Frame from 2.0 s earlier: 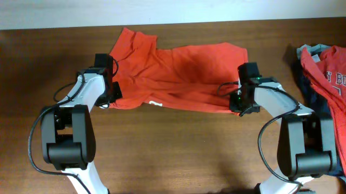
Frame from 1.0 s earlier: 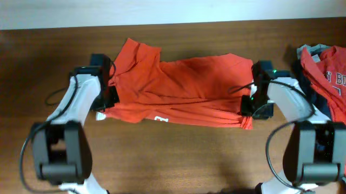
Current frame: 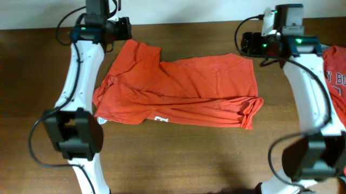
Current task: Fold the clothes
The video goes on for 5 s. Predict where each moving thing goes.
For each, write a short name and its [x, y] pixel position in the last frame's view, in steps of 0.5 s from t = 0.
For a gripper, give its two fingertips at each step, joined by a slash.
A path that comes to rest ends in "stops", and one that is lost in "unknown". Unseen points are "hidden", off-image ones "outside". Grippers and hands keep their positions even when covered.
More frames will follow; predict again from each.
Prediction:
orange-red T-shirt with white lettering: [175, 89] [175, 89] [175, 89] [175, 89] [175, 88] [175, 87] [176, 86] [176, 94] [174, 97] stops
robot's left gripper: [117, 27]/[130, 26] [130, 42]/[142, 42] [134, 57]/[143, 57] [137, 53]/[137, 53] [135, 52]/[135, 52] [135, 51]/[135, 51] [131, 49]/[131, 49] [128, 67]/[128, 67] [115, 73]/[130, 74] [101, 49]/[121, 48] [98, 36]/[119, 35]
robot's right gripper: [242, 44]/[268, 44] [232, 57]/[254, 58] [238, 58]/[257, 59] [241, 57]/[254, 57] [235, 62]/[250, 62] [240, 60]/[244, 60] [250, 54]/[251, 54] [251, 77]/[251, 77] [246, 81]/[261, 84] [261, 81]/[279, 89] [247, 99]/[260, 105]

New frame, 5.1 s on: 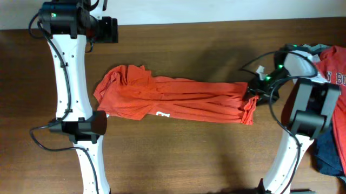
orange-red T-shirt with white lettering: [174, 97] [175, 96] [190, 94] [172, 94] [170, 94] [170, 94] [170, 94] [170, 94] [171, 94] [167, 92] [164, 90]
robot's left gripper: [98, 35]/[119, 35] [98, 34]/[119, 34] [98, 32]/[119, 31] [98, 32]/[119, 31] [97, 31]/[119, 30] [97, 30]/[119, 30] [108, 52]/[127, 51] [121, 85]/[136, 82] [113, 93]/[127, 90] [131, 92]/[131, 92] [128, 77]/[128, 77]
robot's right gripper: [243, 100]/[254, 105] [241, 98]/[241, 98] [256, 85]/[256, 85] [203, 84]/[203, 84] [182, 87]/[197, 87] [193, 85]/[209, 84] [203, 75]/[220, 75] [227, 69]/[244, 72] [228, 70]/[247, 72] [235, 72]/[254, 74] [235, 72]/[254, 74]

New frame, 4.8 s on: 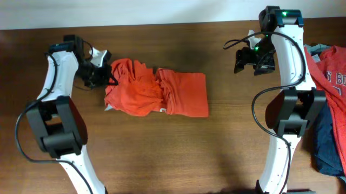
orange-red T-shirt with white lettering: [156, 90] [176, 91] [189, 93] [192, 92] [191, 92] [191, 92] [191, 92] [195, 91] [212, 88] [215, 88] [215, 88]
robot's left gripper: [117, 82]/[117, 82] [166, 78]/[166, 78] [192, 79]/[194, 80] [184, 69]/[203, 76] [125, 39]/[146, 38] [126, 41]/[147, 40] [126, 41]/[147, 40] [125, 44]/[146, 42] [125, 44]/[146, 42] [124, 44]/[145, 42] [119, 43]/[141, 41]
robot's right gripper: [235, 72]/[254, 74] [235, 72]/[254, 74] [235, 72]/[254, 75] [233, 72]/[251, 74] [197, 71]/[211, 72] [196, 84]/[209, 85] [197, 89]/[199, 89] [196, 83]/[196, 83] [238, 69]/[238, 69] [234, 88]/[251, 94] [236, 86]/[237, 86]

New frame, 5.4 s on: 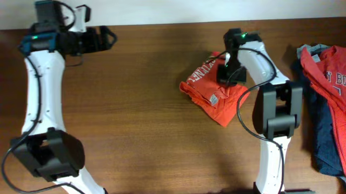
orange-red T-shirt with white lettering: [215, 88] [178, 94] [152, 97] [152, 97] [152, 97] [152, 96] [111, 87] [73, 80] [58, 81] [60, 83] [63, 85]
robot's left gripper: [92, 43]/[114, 37] [45, 36]/[72, 29] [69, 41]/[95, 35] [122, 73]/[146, 73] [156, 96]/[177, 106] [156, 103]/[170, 110] [132, 89]/[140, 90] [68, 80]/[79, 77] [66, 74]/[85, 74] [81, 86]/[98, 81] [83, 95]/[100, 90]
robot's right gripper: [224, 87]/[224, 87] [190, 87]/[190, 87] [162, 74]/[168, 74] [224, 34]/[239, 38] [237, 38]/[254, 44] [237, 40]/[253, 45] [237, 40]/[253, 45] [237, 41]/[253, 46] stops

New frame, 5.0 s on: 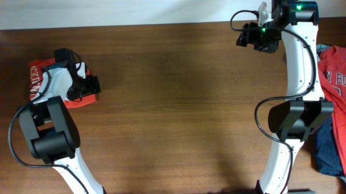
robot's left gripper: [83, 95]/[100, 90] [75, 65]/[99, 59] [104, 32]/[133, 31] [108, 32]/[139, 32] stops
robot's right gripper: [237, 43]/[254, 48] [235, 37]/[259, 43] [266, 21]/[298, 27] [276, 19]/[312, 24] [268, 23]/[305, 27] [271, 100]/[311, 98] [263, 104]/[305, 87] [239, 116]/[272, 101] [241, 117]/[272, 108] [240, 119]/[269, 112] [239, 120]/[268, 113]

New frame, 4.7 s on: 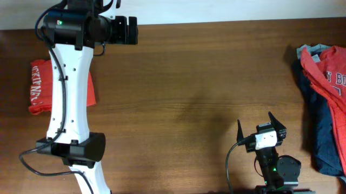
robot's left gripper: [108, 33]/[139, 33] [108, 33]/[139, 33] [110, 38]/[140, 38] [117, 41]/[147, 45] [98, 93]/[129, 98] [98, 116]/[126, 120] [95, 122]/[123, 124] stops

